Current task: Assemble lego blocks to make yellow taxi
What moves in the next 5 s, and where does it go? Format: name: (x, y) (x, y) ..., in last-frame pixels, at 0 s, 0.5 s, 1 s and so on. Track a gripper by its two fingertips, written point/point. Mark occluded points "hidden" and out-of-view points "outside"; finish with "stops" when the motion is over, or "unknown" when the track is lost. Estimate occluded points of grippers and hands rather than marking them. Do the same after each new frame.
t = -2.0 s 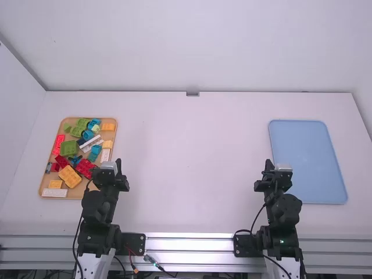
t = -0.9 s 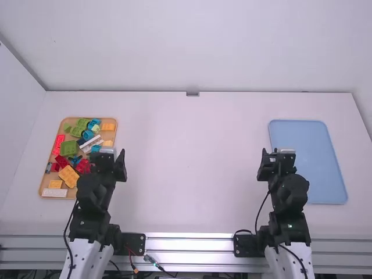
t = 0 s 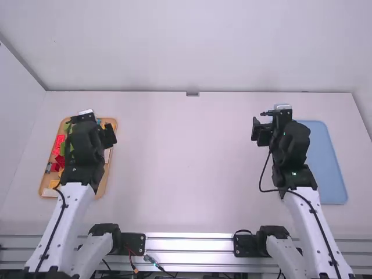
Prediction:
yellow wheeled car base: (70, 177) (70, 177) (69, 178) (69, 179) (70, 179) (71, 177) (71, 176) (65, 164) (106, 165) (159, 169) (191, 171)
robot's left gripper: (80, 132)/(104, 125) (50, 168)/(74, 150) (54, 186)/(73, 169) (61, 185)/(77, 173) (64, 184)/(80, 174) (66, 182)/(82, 172) (70, 182)/(81, 175) (64, 175)/(74, 167) (113, 135)/(124, 136) (181, 156)/(182, 168) (190, 164)/(189, 176)
robot's right gripper: (254, 118)/(279, 115) (250, 109)/(278, 106) (250, 106)/(279, 103) (250, 105)/(279, 101) (250, 103)/(278, 101) (251, 102)/(279, 101) (251, 102)/(279, 100) (251, 102)/(279, 101) (250, 103)/(278, 102) stops

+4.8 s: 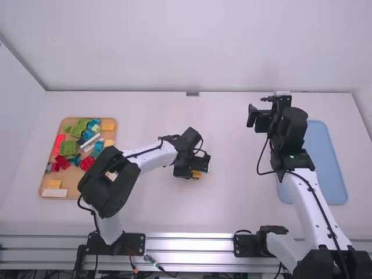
robot's left gripper: (190, 164)/(188, 176) (190, 161)/(188, 180) (171, 138)/(176, 160) (96, 131)/(120, 129) (57, 180)/(70, 159) (53, 194)/(59, 176) (51, 191)/(59, 173) (54, 188)/(58, 179) (52, 186)/(56, 176) stops

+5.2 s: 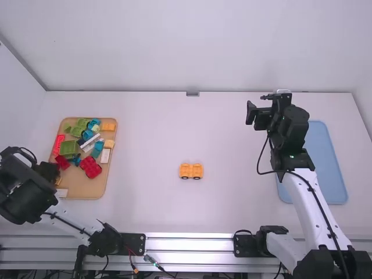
small yellow brick: (55, 180) (78, 149) (141, 114) (175, 119) (192, 123) (196, 123) (199, 122) (202, 120) (217, 137) (223, 164) (224, 169)
robot's left gripper: (55, 184)/(58, 179) (71, 147)/(74, 142) (147, 116)/(151, 117) (184, 118)/(185, 122) (193, 126)/(193, 130) (193, 127)/(193, 131) (193, 123)/(194, 135) (183, 124)/(193, 132) (167, 120)/(182, 127) (150, 112)/(167, 118) (149, 112)/(166, 118)
robot's right gripper: (248, 102)/(276, 100) (238, 100)/(264, 95) (214, 111)/(224, 98) (205, 127)/(206, 113) (196, 132)/(194, 118) (194, 129)/(193, 123) (193, 127)/(193, 124) (201, 116)/(203, 115) (214, 132)/(218, 129) (221, 165)/(221, 160) (221, 171)/(220, 166)

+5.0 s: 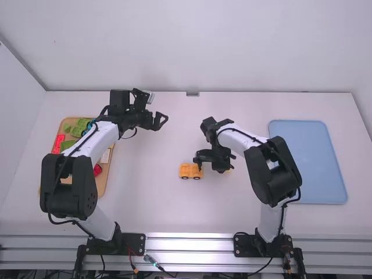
robot's left gripper: (149, 112)/(166, 118) (148, 112)/(166, 118) (148, 113)/(166, 119) (166, 125)/(171, 145) (183, 143)/(182, 167) (186, 145)/(186, 168) (188, 148)/(188, 169) (188, 148)/(188, 169) (188, 148)/(188, 169) (188, 148)/(188, 169) (186, 155)/(186, 175)
robot's right gripper: (221, 171)/(220, 166) (217, 175)/(216, 169) (219, 180)/(218, 160) (211, 154)/(213, 132) (214, 162)/(215, 140) (216, 177)/(219, 157) (220, 179)/(224, 163) (220, 180)/(224, 164) (218, 181)/(221, 167) (215, 175)/(217, 168) (216, 172)/(217, 167)

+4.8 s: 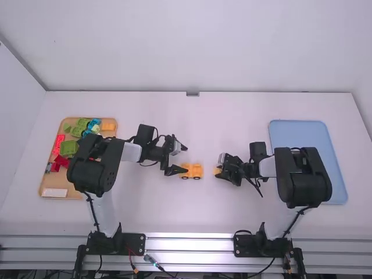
yellow wheeled car base: (191, 171) (191, 171) (191, 171) (192, 166) (192, 161) stops
small yellow brick: (219, 171) (214, 164) (206, 163) (203, 159) (199, 155) stops
robot's left gripper: (188, 150)/(188, 170) (190, 154)/(189, 176) (192, 160)/(191, 180) (191, 158)/(192, 170) (191, 152)/(192, 163) stops
robot's right gripper: (216, 174)/(217, 169) (210, 167)/(211, 161) (203, 166)/(204, 160) (201, 161)/(202, 155) (199, 158)/(199, 152) (195, 158)/(195, 153) (194, 159)/(195, 154) (195, 159)/(195, 154) (196, 159)/(196, 154) (196, 160)/(196, 154) (194, 165)/(196, 145)

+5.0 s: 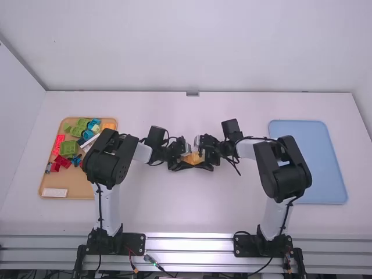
yellow wheeled car base: (193, 160) (193, 160) (193, 160) (193, 160) (196, 156) (197, 155) (198, 155) (197, 157) (197, 159) (194, 163) (189, 167)
small yellow brick: (198, 157) (198, 157) (198, 157) (198, 158) (200, 151) (201, 149) (202, 149) (202, 151) (202, 154) (199, 159) (195, 164)
robot's left gripper: (191, 153)/(193, 165) (191, 153)/(193, 165) (191, 153)/(193, 165) (191, 153)/(193, 165) (191, 152)/(193, 166) (191, 149)/(193, 169) (190, 147)/(196, 164) (194, 146)/(206, 161) (196, 145)/(201, 150) (192, 161)/(193, 171) (188, 157)/(189, 177)
robot's right gripper: (194, 165)/(196, 145) (198, 151)/(198, 151) (195, 157)/(195, 157) (195, 158)/(195, 158) (197, 159)/(200, 142) (203, 144)/(211, 124) (213, 143)/(222, 124) (218, 140)/(228, 122) stops

